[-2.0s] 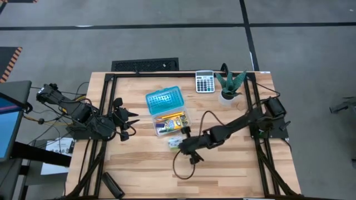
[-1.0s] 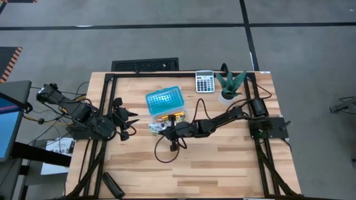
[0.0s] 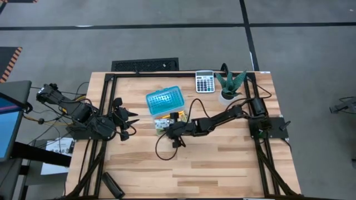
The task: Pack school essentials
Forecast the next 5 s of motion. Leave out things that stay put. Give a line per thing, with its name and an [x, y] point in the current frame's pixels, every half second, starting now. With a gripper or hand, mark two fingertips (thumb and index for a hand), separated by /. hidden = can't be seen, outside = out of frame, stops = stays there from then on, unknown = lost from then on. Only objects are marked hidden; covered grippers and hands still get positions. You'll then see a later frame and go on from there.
human hand: outside outside outside outside outside [187, 193]/[190, 185] [190, 185]/[191, 177] [190, 184]/[190, 175] [189, 185]/[188, 177] [189, 186]/[189, 178] [191, 187]/[192, 179]
robot's right gripper: [164, 129]/[164, 129] [167, 128]/[167, 127] [167, 131]/[166, 124] [182, 95]/[184, 89] [174, 95]/[175, 89] [175, 86]/[175, 81] [178, 83]/[177, 78] [180, 82]/[179, 77] [176, 85]/[175, 80] [179, 88]/[177, 84] [180, 86]/[180, 85]

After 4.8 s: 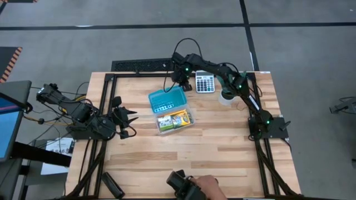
clear pencil box with teal lid: [171, 110] [173, 108] [173, 108] [173, 108] [173, 108] [173, 108] [173, 108] [173, 110] [173, 111] [173, 113] [168, 120]
small green and white box: [165, 123] [166, 122] [166, 121] [166, 121] [166, 121] [166, 121] [166, 121] [165, 122] [165, 124] [164, 125] [160, 132]
yellow crayon box: [180, 120] [180, 118] [181, 118] [181, 118] [181, 118] [180, 118] [180, 119] [179, 122] [178, 124] [177, 126] [173, 133]
human hand: [191, 186]/[191, 178] [192, 189]/[193, 181] [193, 187]/[193, 179] [194, 182]/[193, 174] [193, 180]/[192, 171] [192, 182]/[191, 175] [191, 192]/[190, 186] [191, 197]/[190, 192] [192, 198]/[192, 192] [194, 198]/[193, 193] outside
robot's left gripper: [137, 113]/[138, 117] [138, 113]/[139, 117] [149, 116]/[151, 119] [165, 116]/[165, 116] [171, 117]/[171, 117] stops
robot's right gripper: [179, 87]/[178, 83] [182, 85]/[182, 85] [182, 82]/[182, 82] [177, 75]/[177, 74] [178, 72]/[178, 72] [178, 81]/[178, 80] [178, 87]/[178, 87] [175, 83]/[175, 83] [178, 86]/[178, 86] [181, 93]/[181, 93] [178, 100]/[178, 100]

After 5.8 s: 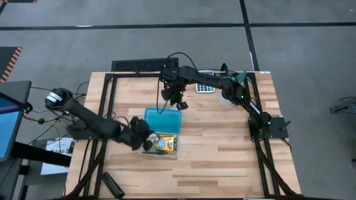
clear pencil box with teal lid: [161, 132] [161, 132] [162, 131] [164, 128] [165, 126] [167, 125] [168, 125] [170, 126] stops
small green and white box: [152, 143] [152, 143] [152, 142] [154, 139] [155, 136] [155, 135] [157, 134] [159, 135] stops
yellow crayon box: [165, 144] [165, 144] [165, 143] [167, 140] [168, 138] [168, 137] [169, 137] [172, 139] stops
robot's left gripper: [155, 131]/[155, 131] [153, 144]/[153, 144] [153, 142]/[153, 142] [154, 140]/[154, 140] [155, 137]/[155, 137] [155, 135]/[155, 135] [157, 135]/[157, 135] [160, 137]/[160, 137] [160, 137]/[160, 137] [161, 137]/[161, 137] [163, 137]/[163, 137]
robot's right gripper: [173, 107]/[173, 107] [170, 96]/[170, 96] [171, 101]/[171, 101] [174, 102]/[174, 102] [176, 102]/[176, 102] [181, 98]/[181, 98] [181, 101]/[181, 101] [180, 103]/[180, 103] [177, 95]/[177, 95] [192, 92]/[192, 92] [194, 102]/[194, 102]

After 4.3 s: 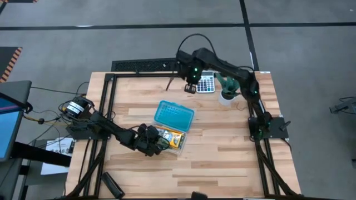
clear pencil box with teal lid: [170, 126] [171, 127] [171, 127] [169, 133] [166, 140] [165, 145] [163, 148] [160, 150] [160, 151] [163, 148] [172, 142]
small green and white box: [159, 136] [160, 136] [160, 136] hidden hidden hidden [157, 149] hidden hidden hidden hidden
yellow crayon box: [172, 139] [174, 140] [174, 140] [172, 146] [169, 152] [167, 156] [167, 157] hidden hidden hidden hidden
robot's left gripper: [160, 137]/[160, 137] [163, 138]/[163, 138] [164, 137]/[164, 137] [164, 137]/[164, 137] [164, 135]/[164, 135] [164, 141]/[164, 141] [153, 152]/[153, 152] [141, 158]/[141, 158] [144, 148]/[144, 148] [138, 135]/[138, 135] [152, 142]/[152, 142]
robot's right gripper: [191, 86]/[191, 86] [198, 99]/[198, 99] [188, 108]/[188, 108] [178, 114]/[178, 114] [170, 128]/[170, 128] [169, 132]/[169, 132] [168, 137]/[168, 137] [167, 144]/[167, 144] [162, 151]/[162, 151] [167, 156]/[167, 156] [172, 140]/[172, 140]

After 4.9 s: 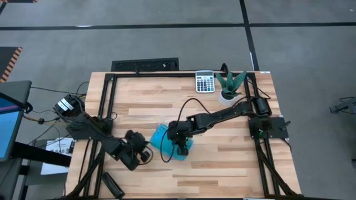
clear pencil box with teal lid: [171, 143] [177, 141] [181, 139] stops
robot's left gripper: [149, 142]/[149, 142] [160, 145]/[160, 145] [166, 155]/[166, 155] [141, 131]/[141, 131] [137, 127]/[137, 127] [138, 122]/[138, 122] stops
robot's right gripper: [172, 146]/[172, 146] [176, 150]/[176, 150] [185, 155]/[185, 155] [215, 123]/[215, 123] [221, 114]/[221, 114] [222, 109]/[222, 108] stops

